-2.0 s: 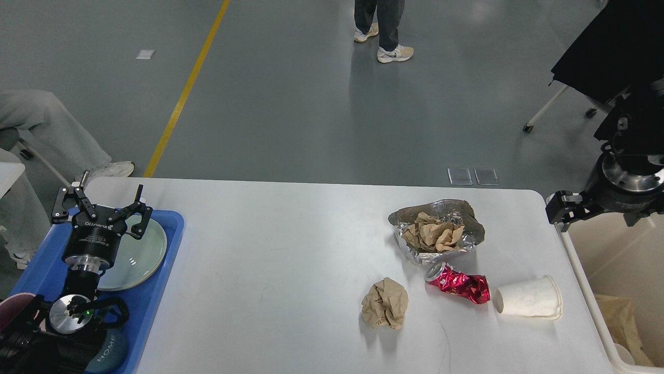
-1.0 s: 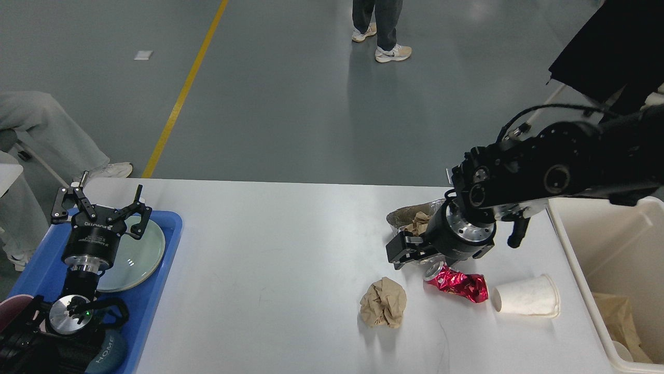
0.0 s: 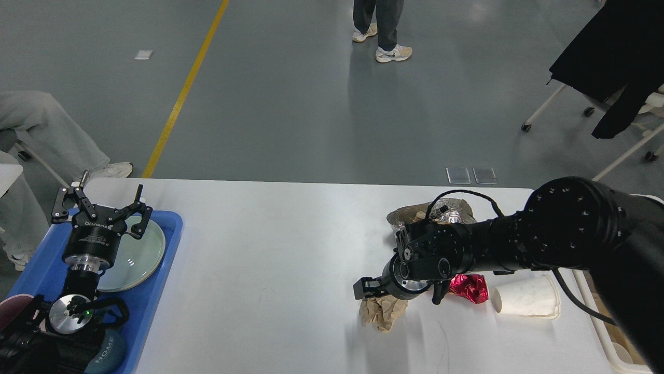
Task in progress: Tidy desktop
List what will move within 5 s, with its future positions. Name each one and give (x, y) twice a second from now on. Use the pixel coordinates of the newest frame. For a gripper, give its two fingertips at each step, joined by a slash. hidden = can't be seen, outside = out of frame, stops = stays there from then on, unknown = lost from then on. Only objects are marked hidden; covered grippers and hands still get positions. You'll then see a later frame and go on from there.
crumpled brown paper ball: (384, 308) (387, 321) (408, 319) (482, 289) (588, 263) (646, 283) (644, 319) (638, 328) (633, 336) (627, 343) (626, 346)
robot's right gripper: (365, 295)/(404, 291) (381, 317)/(381, 317) (382, 322)/(382, 322) (472, 282)/(472, 282) (561, 251)/(561, 251) (657, 275)/(657, 275) (634, 313)/(634, 313) (626, 302)/outside (628, 303)/outside (631, 262)/outside (561, 204)/(616, 198)

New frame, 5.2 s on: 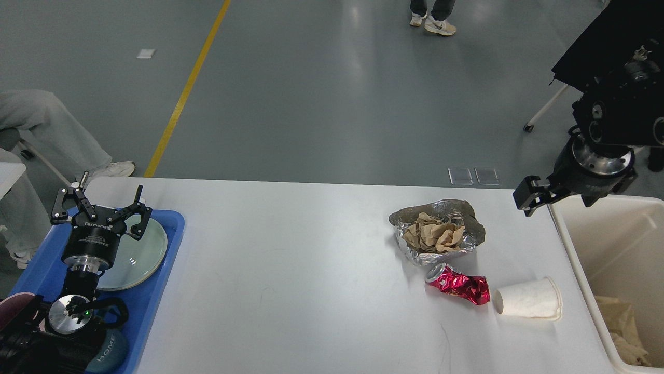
foil tray with brown paper: (435, 229) (435, 229) (435, 229) (437, 226) (440, 222) (444, 219) (445, 219) (443, 225) (488, 218) (535, 210) (586, 214)
robot's right gripper: (529, 212)/(583, 203) (459, 225)/(514, 215) (372, 227)/(413, 218) (370, 250)/(405, 240) (373, 240)/(408, 231) (398, 235)/(430, 226) (407, 245)/(433, 238) (412, 251)/(412, 251) (412, 254)/(412, 254) (421, 225)/(421, 225) (505, 211)/(505, 211)

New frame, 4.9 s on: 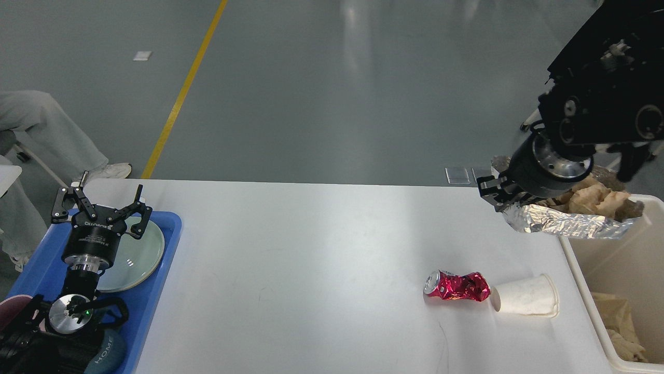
foil tray with brown paper: (572, 204) (624, 232) (663, 249) (643, 288) (635, 288) (589, 262) (577, 259) (577, 260) (577, 260) (577, 260) hidden
robot's right gripper: (486, 202)/(486, 202) (573, 210)/(573, 210) (657, 242)/(657, 242) (623, 287)/(623, 287) (590, 282)/(636, 298) (601, 266)/(648, 281) (592, 264)/(637, 280) (585, 228)/(637, 235) (545, 233)/(603, 228) (500, 229)/(557, 236) (515, 243)/(553, 282)

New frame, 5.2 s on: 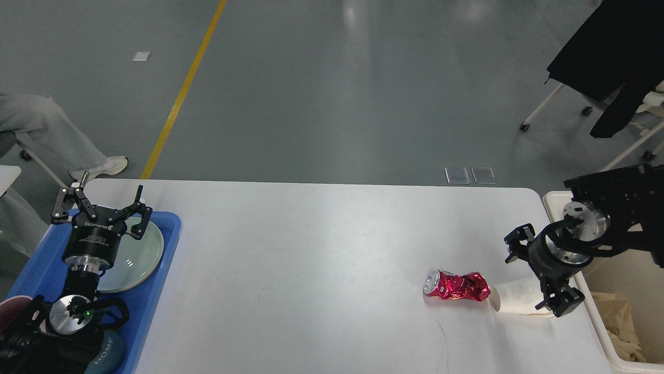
white paper cup: (527, 298) (527, 298) (527, 299) (526, 304) (524, 310) (542, 295) (602, 276) (662, 288) (659, 305) (657, 288) (654, 287)
robot's right gripper: (509, 260)/(538, 301) (514, 278)/(533, 320) (520, 285)/(536, 321) (527, 294)/(536, 312) (523, 304)/(523, 304) (547, 287)/(547, 287) (595, 264)/(595, 264) outside outside (628, 274)/outside (625, 277)/outside

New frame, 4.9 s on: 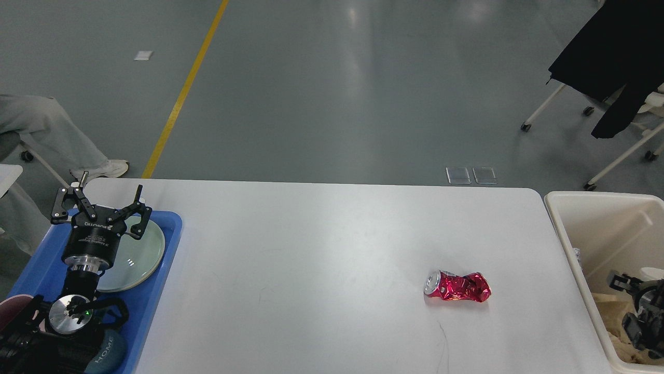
white paper cup: (654, 287) hidden (639, 335) (643, 337) (650, 343) stops
robot's right gripper: (626, 277)/outside (648, 262)/outside (650, 247)/outside (639, 258)/outside (585, 233)/(639, 237) (543, 238)/(605, 228) (495, 237)/(556, 232) (454, 221)/(502, 247) (448, 222)/(467, 258) (458, 258)/(473, 298) (452, 274)/(467, 313)

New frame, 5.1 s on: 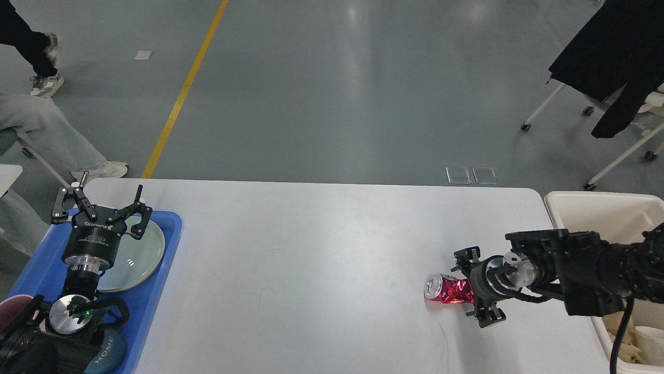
crushed red can: (457, 290) (456, 290) (453, 291) (479, 292) (523, 273) (593, 263) (658, 272) (650, 294) (645, 311) hidden hidden
robot's right gripper: (453, 273)/(467, 311) (454, 281)/(460, 299) (452, 291)/(452, 291) (469, 287)/(469, 287) (523, 266)/(523, 266) (579, 251)/(579, 251) outside (662, 300)/(662, 300) (644, 306)/(661, 312) (630, 306)/outside (649, 239)/(657, 280)

